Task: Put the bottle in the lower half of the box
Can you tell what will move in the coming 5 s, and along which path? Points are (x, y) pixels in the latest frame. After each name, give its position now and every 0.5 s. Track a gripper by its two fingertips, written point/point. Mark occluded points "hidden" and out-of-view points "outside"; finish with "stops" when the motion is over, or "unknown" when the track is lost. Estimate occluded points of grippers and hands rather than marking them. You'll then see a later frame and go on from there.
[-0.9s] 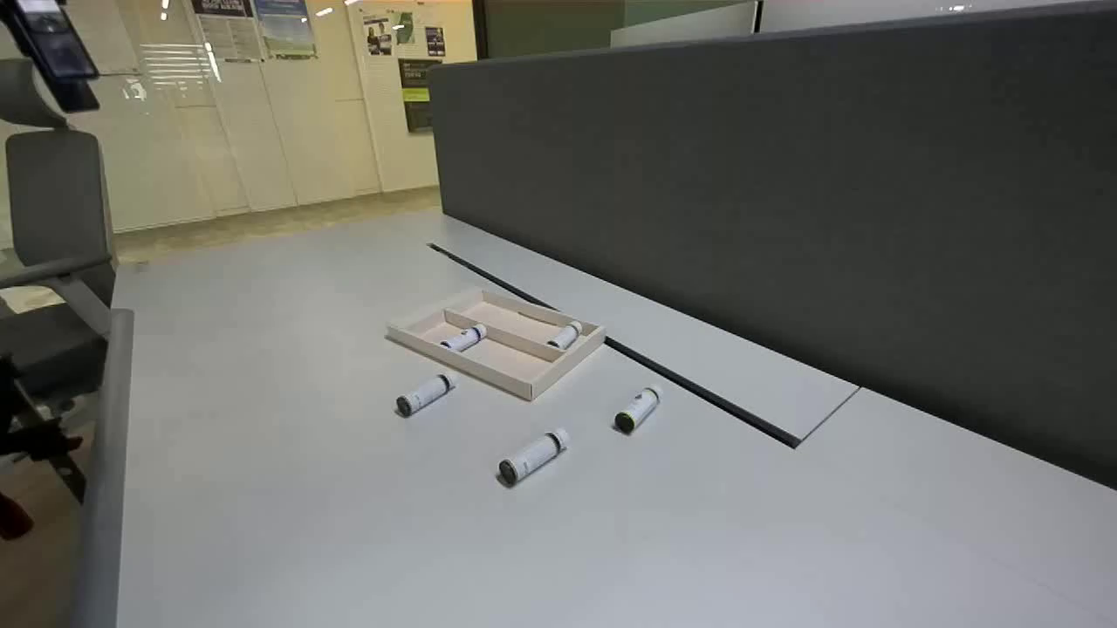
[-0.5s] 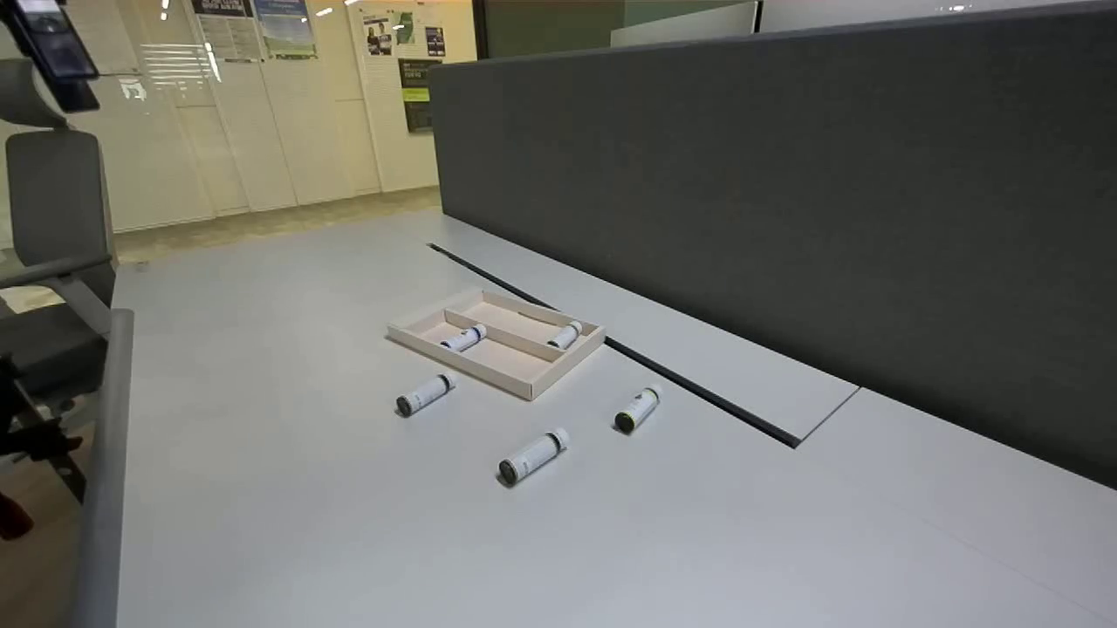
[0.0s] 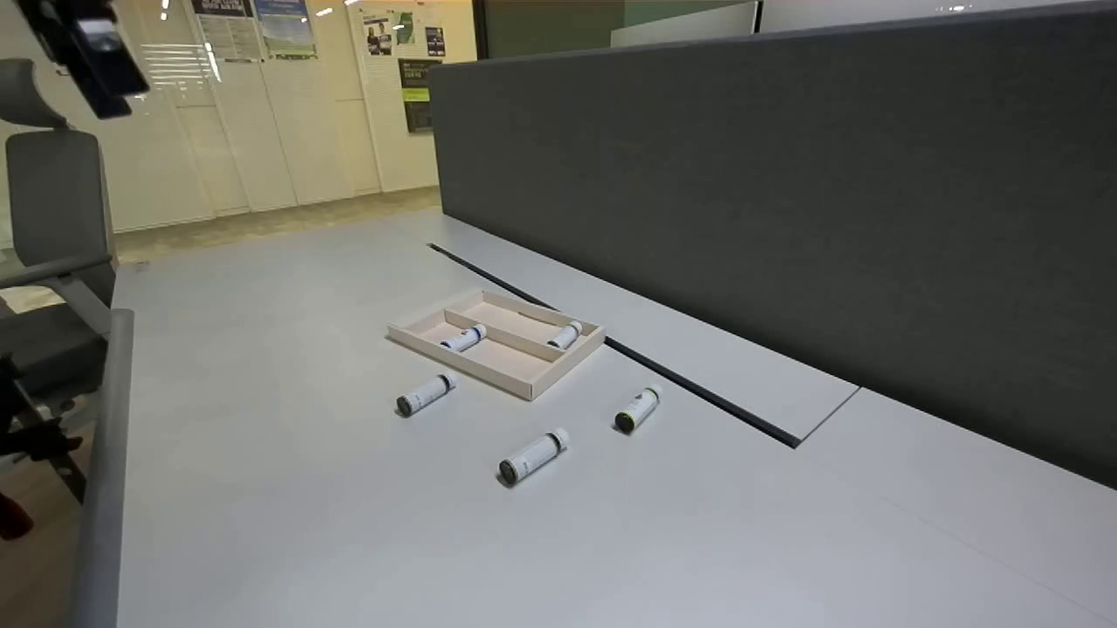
white-labelled small bottle: (424, 394) (424, 394) (424, 394) (424, 394) (424, 394) (424, 394) (424, 394) (417, 389) (444, 364) (479, 336) (500, 330)
gripper: (131, 85)/(115, 109) (291, 232)/(236, 218) (385, 311)/(329, 296) (380, 300)/(323, 286) (427, 345)/(372, 325) (443, 388)/(394, 363) (445, 402)/(416, 387) (441, 390)/(427, 383) (450, 350)/(435, 342) (502, 328)/(487, 321) (532, 335)/(517, 329)

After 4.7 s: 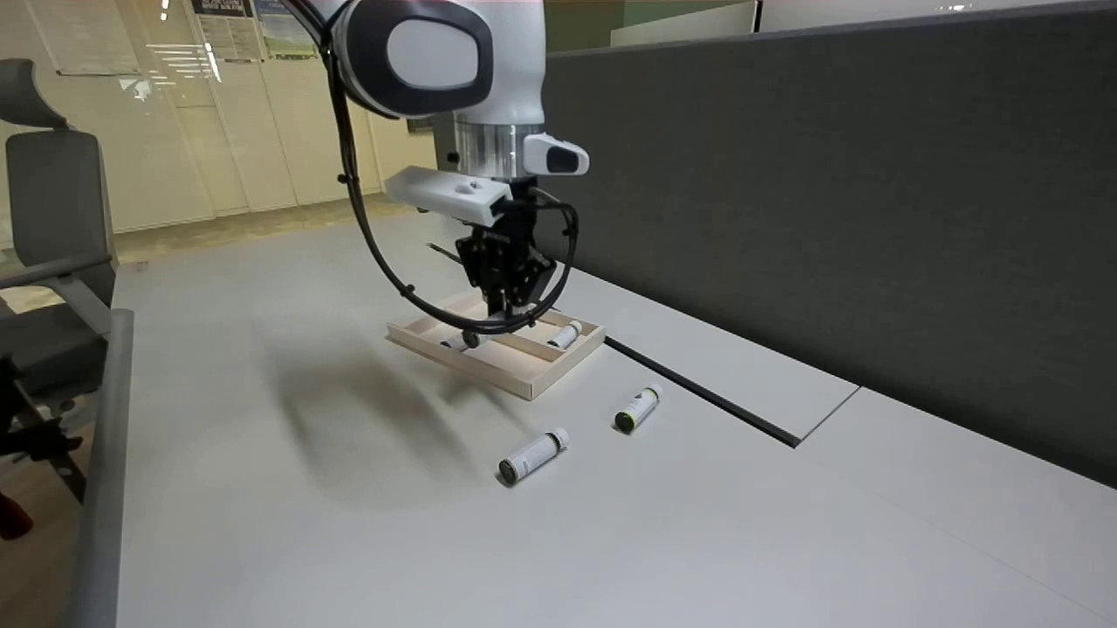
white-labelled small bottle: (490, 326) (504, 332) (518, 338) (525, 338) (515, 329) (499, 326) (483, 326) (480, 328) (484, 323) (490, 325) (499, 328)
small white-capped bottle: (565, 335) (565, 332) (564, 330) (560, 325) (551, 319) stops
gripper: (514, 329)/(499, 323) (544, 336)/(529, 331) (552, 346)/(538, 341) (540, 340)/(526, 335) (532, 329)/(519, 325) (515, 323)/(501, 320) (498, 327)/(485, 324) (496, 323)/(482, 319) (502, 322)/(488, 318) (506, 326)/(492, 322) (516, 324)/(503, 320)

